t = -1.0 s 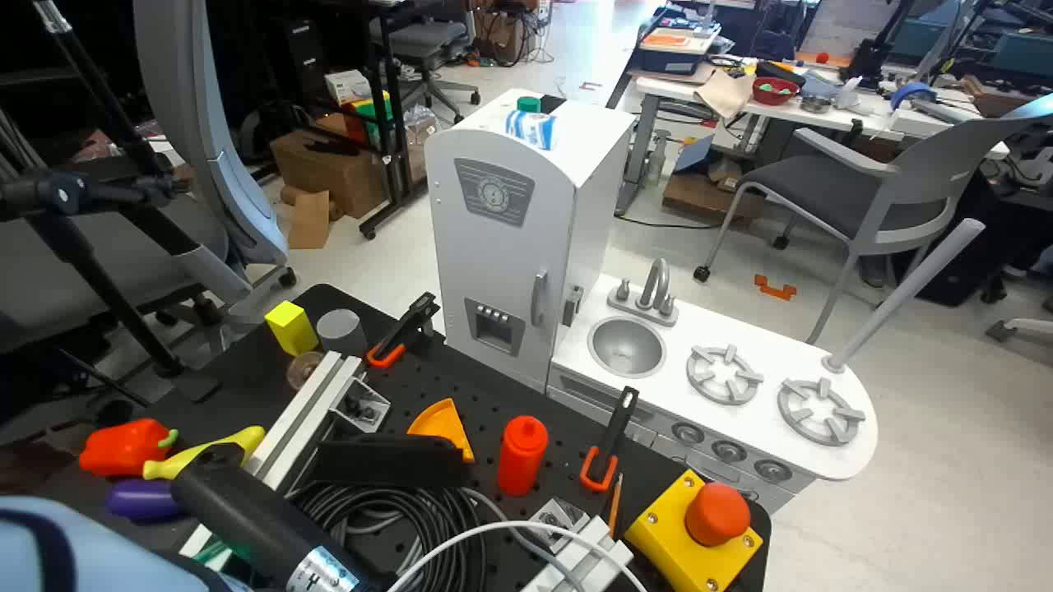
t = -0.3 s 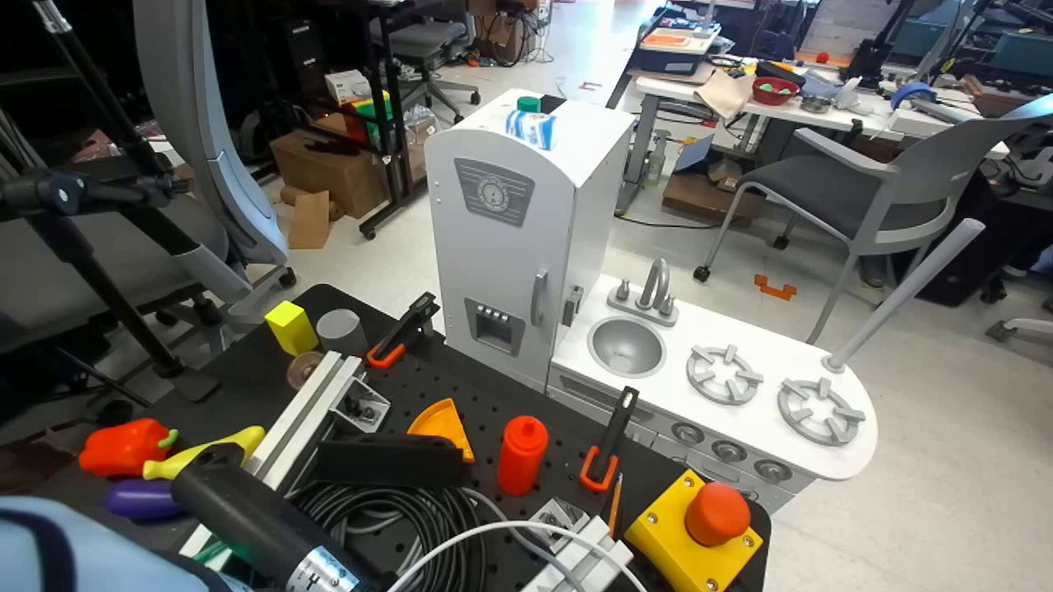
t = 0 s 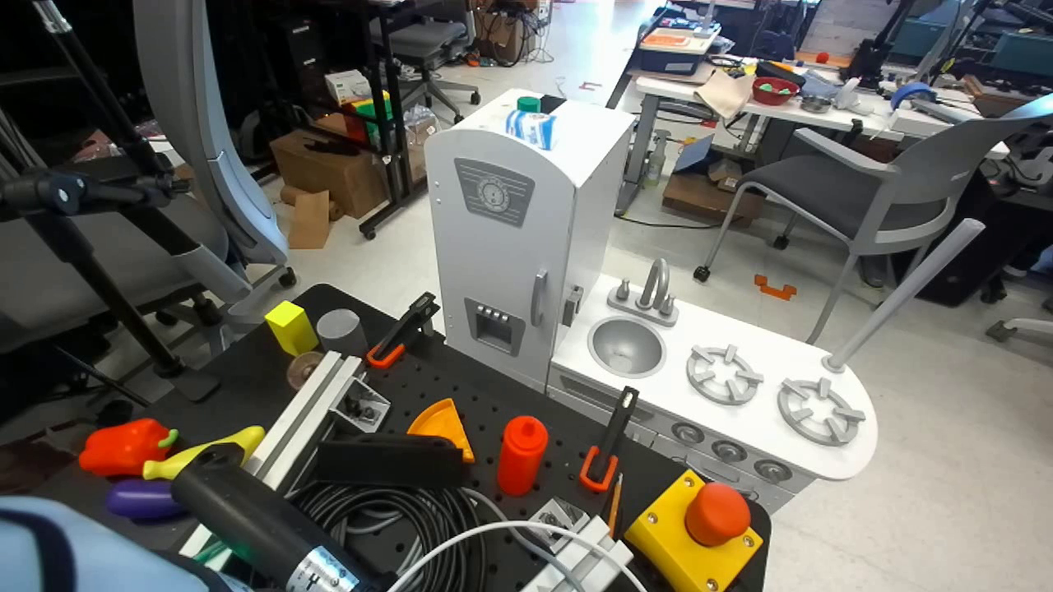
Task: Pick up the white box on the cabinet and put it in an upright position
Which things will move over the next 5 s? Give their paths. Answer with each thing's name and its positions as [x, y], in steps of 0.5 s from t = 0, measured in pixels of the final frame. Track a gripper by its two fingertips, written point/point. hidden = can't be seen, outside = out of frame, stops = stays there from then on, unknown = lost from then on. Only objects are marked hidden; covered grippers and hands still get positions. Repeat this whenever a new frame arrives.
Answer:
white and blue box: [528, 128] [528, 128] [528, 128] [528, 128] [528, 128] [528, 128] [528, 128] [528, 128] [526, 122] [526, 89] hidden
gripper: outside [590, 11]/outside [574, 37]/outside [576, 55]/[545, 12] [562, 77]/[545, 39] [548, 107]/[539, 73] [544, 133]/[539, 102] [527, 141]/[523, 121] [516, 129]/[511, 118] [531, 99]/[519, 84] [544, 135]/[532, 115]

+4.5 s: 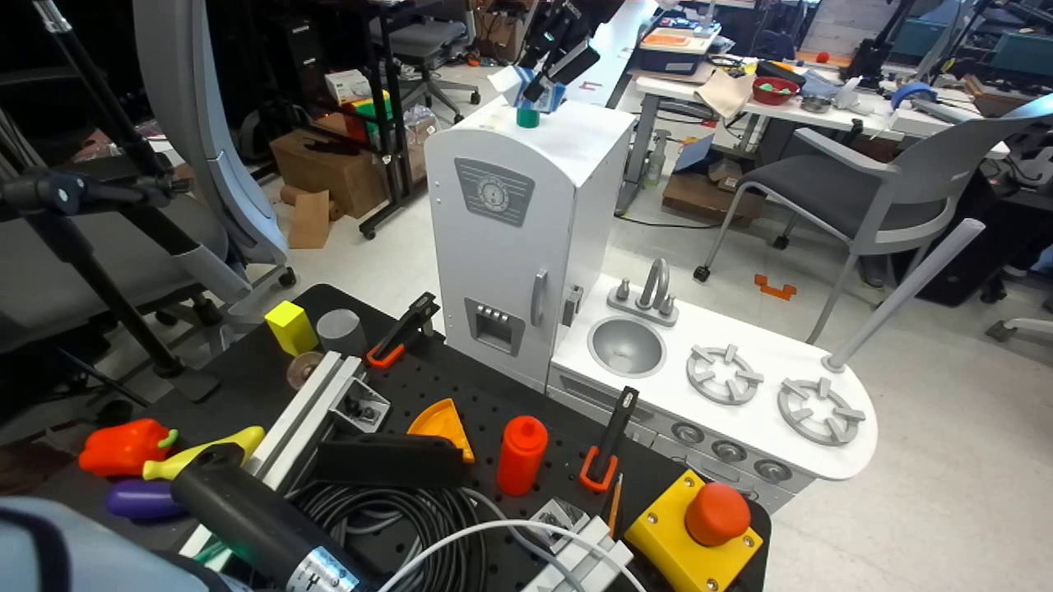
gripper: [529, 99]/[518, 84] [544, 133]/[532, 113] [533, 128]/[524, 104] [547, 58]/[546, 37] [571, 55]/[578, 45] [575, 54]/[583, 49] [572, 73]/[580, 69] [570, 93]/[578, 90] [562, 102]/[569, 100] [550, 106]/[558, 100] [553, 108]/[565, 99]

